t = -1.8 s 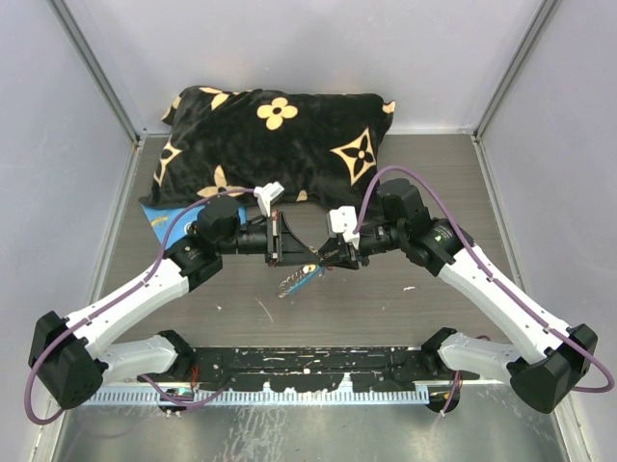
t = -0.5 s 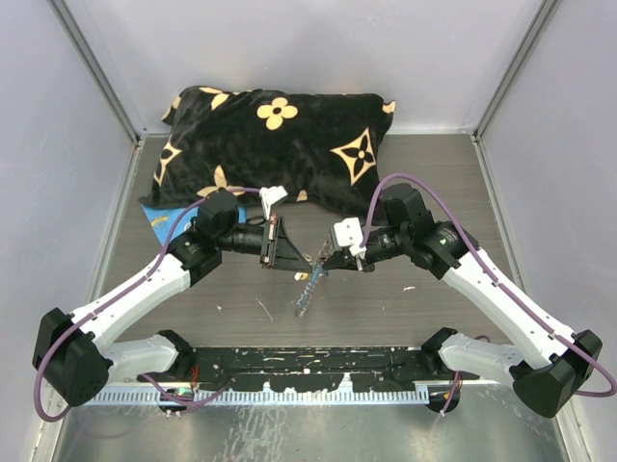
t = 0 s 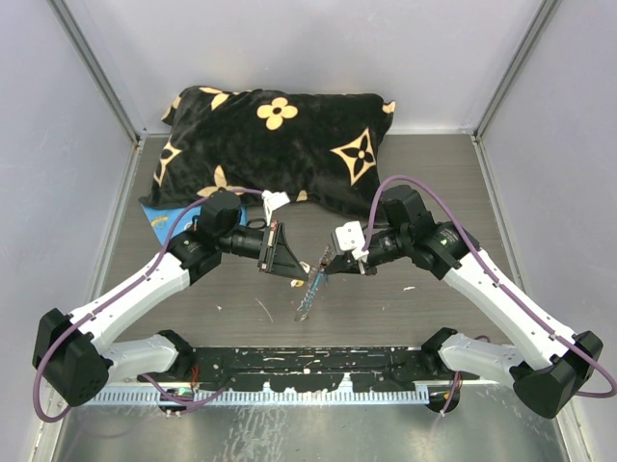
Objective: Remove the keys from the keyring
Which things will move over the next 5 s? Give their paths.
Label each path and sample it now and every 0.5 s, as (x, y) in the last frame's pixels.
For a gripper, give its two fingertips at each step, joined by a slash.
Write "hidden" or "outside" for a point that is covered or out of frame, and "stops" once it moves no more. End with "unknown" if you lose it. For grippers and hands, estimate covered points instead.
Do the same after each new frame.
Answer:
keyring with blue handle and colorful keys: (314, 283) (316, 287) (301, 287) (289, 288) (289, 289) (291, 294) (296, 293) (294, 292) (301, 295) (302, 298) (305, 294)
robot's left gripper: (307, 276)/(308, 276) (306, 280)/(306, 280) (305, 281)/(305, 281) (304, 280)/(304, 280) (297, 280)/(297, 280) (292, 287)/(292, 287) (293, 288)/(294, 288) (293, 288)/(294, 288) (293, 288)/(293, 288) (293, 287)/(293, 288) (287, 291)/(287, 291)
robot's right gripper: (325, 270)/(325, 270) (326, 275)/(326, 275) (327, 278)/(327, 278) (328, 288)/(325, 280) (322, 280)/(317, 266) (308, 275)/(302, 260) (299, 279)/(294, 267) (296, 281)/(293, 275) (296, 281)/(294, 276) (297, 279)/(297, 279) (302, 278)/(302, 278)

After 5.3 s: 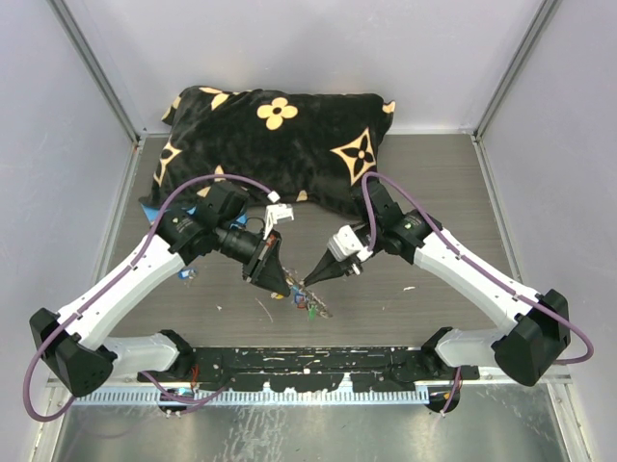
keyring with blue handle and colorful keys: (305, 295) (302, 295) (308, 295) (291, 303) (289, 305) (292, 305) (298, 302) (302, 303) (306, 303) stops
robot's left gripper: (289, 291)/(289, 292) (292, 296)/(293, 296) (291, 294)/(291, 295) (290, 296)/(291, 297) (290, 297)/(290, 298) (290, 298)/(290, 299) (293, 297)/(293, 298) (295, 295)/(295, 296) (290, 300)/(290, 301) (288, 307)/(289, 307) (288, 310)/(289, 311)
robot's right gripper: (305, 283)/(305, 283) (307, 287)/(307, 287) (307, 281)/(307, 280) (310, 279)/(305, 267) (312, 286)/(307, 277) (306, 299)/(302, 293) (303, 297)/(297, 285) (299, 292)/(296, 286) (302, 290)/(302, 290) (304, 293)/(304, 293) (305, 294)/(305, 294)

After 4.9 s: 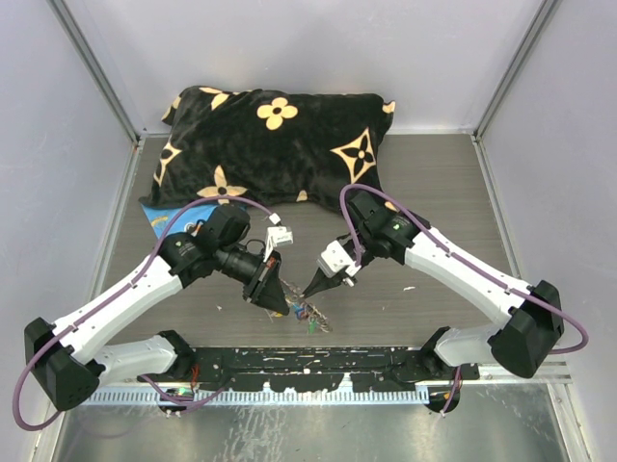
keyring with blue handle and colorful keys: (306, 308) (308, 308) (307, 309) (307, 312) (308, 313) (309, 313) (307, 316) (306, 313) (315, 289) (323, 266) (320, 251)
robot's left gripper: (288, 310)/(288, 310) (290, 312)/(290, 313) (290, 312)/(290, 313) (290, 309)/(290, 310) (294, 307)/(295, 308) (293, 309)/(294, 309) (293, 309)/(293, 309) (296, 307)/(297, 307) (309, 276)/(309, 276) (320, 247)/(321, 246) (324, 233)/(324, 231)
robot's right gripper: (304, 294)/(304, 294) (306, 295)/(306, 295) (305, 296)/(305, 296) (304, 298)/(303, 297) (302, 297)/(302, 297) (302, 297)/(302, 297) (307, 302)/(300, 293) (314, 288)/(306, 273) (322, 273)/(316, 257) (322, 258)/(317, 240) (323, 248)/(320, 232)

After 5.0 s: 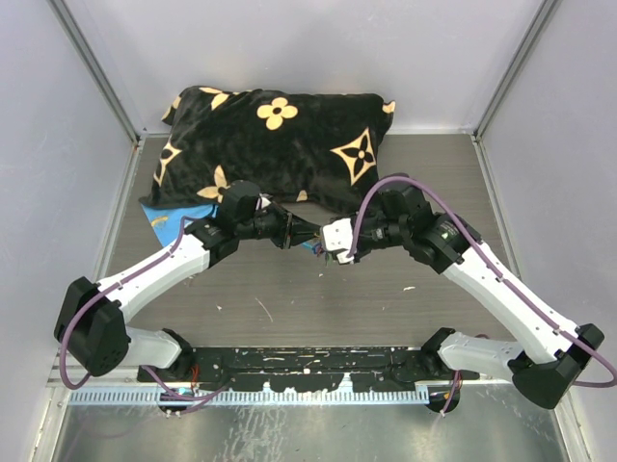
keyring with blue handle and colorful keys: (320, 249) (318, 244) (315, 247) (313, 249) (310, 251) (313, 247) (316, 245) (318, 249) (324, 245) (328, 238) (329, 233)
robot's left gripper: (324, 232)/(324, 231) (324, 230)/(324, 229) (324, 230)/(325, 229) (325, 231)/(325, 229) (325, 231)/(325, 229) (325, 231)/(325, 230) (325, 229)/(325, 224) (319, 238)/(321, 219) (278, 237)/(283, 229) (300, 254)/(325, 279) (295, 235)/(326, 258)
robot's right gripper: (323, 248)/(320, 233) (320, 244)/(319, 233) (321, 246)/(319, 235) (323, 242)/(321, 230) (320, 241)/(318, 230) (318, 236)/(317, 230) (319, 228)/(319, 228) (321, 229)/(321, 229) (329, 219)/(329, 219) (331, 207)/(331, 207) (334, 204)/(334, 204)

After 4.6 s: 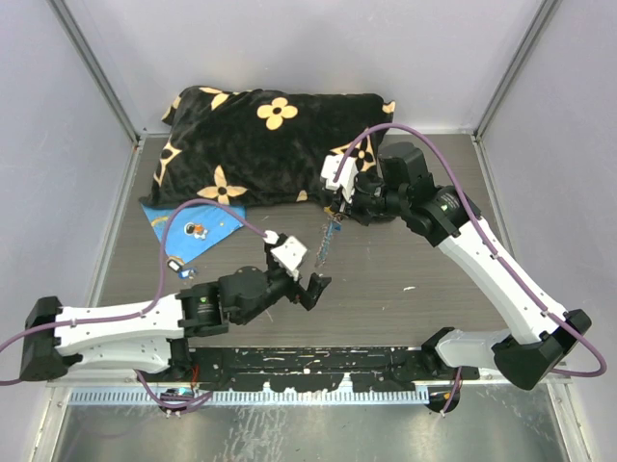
keyring with blue handle and colorful keys: (329, 237) (330, 231) (327, 232) (327, 231) (329, 229) (329, 228) (327, 229) (321, 226) (322, 226) (329, 226) (331, 221)
robot's left gripper: (301, 250)/(330, 275) (295, 233)/(325, 255) (282, 221)/(310, 239) (308, 231)/(324, 241) (321, 220)/(335, 225) (318, 209)/(330, 211) (319, 211)/(329, 214) (320, 209)/(325, 210) (320, 210)/(321, 210) stops

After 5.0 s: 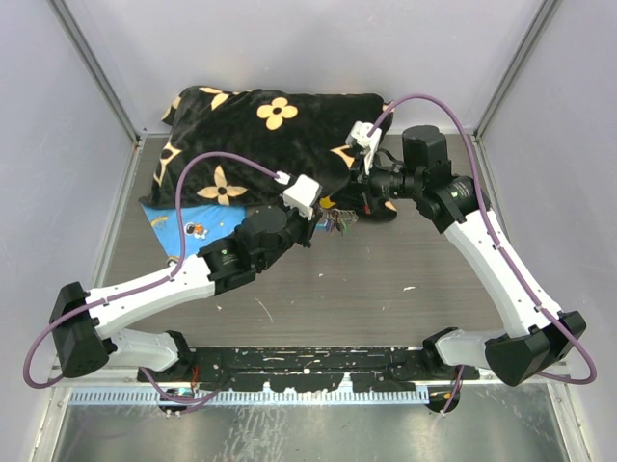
keyring with blue handle and colorful keys: (331, 220) (330, 221) (329, 226) (327, 236) (321, 257) (321, 272) stops
robot's left gripper: (317, 209)/(320, 211) (319, 207)/(323, 209) (320, 212)/(321, 213) (319, 222)/(320, 223) (314, 238)/(314, 239) (316, 251)/(316, 252) (317, 254)/(317, 254) (316, 255)/(316, 255) (302, 250)/(308, 261) (298, 260)/(301, 265) (304, 252)/(308, 259)
robot's right gripper: (331, 196)/(331, 196) (331, 196)/(331, 196) (335, 194)/(335, 194) (335, 200)/(339, 193) (338, 225)/(339, 204) (327, 256)/(322, 240) (320, 257)/(317, 248) (316, 255)/(316, 255) stops

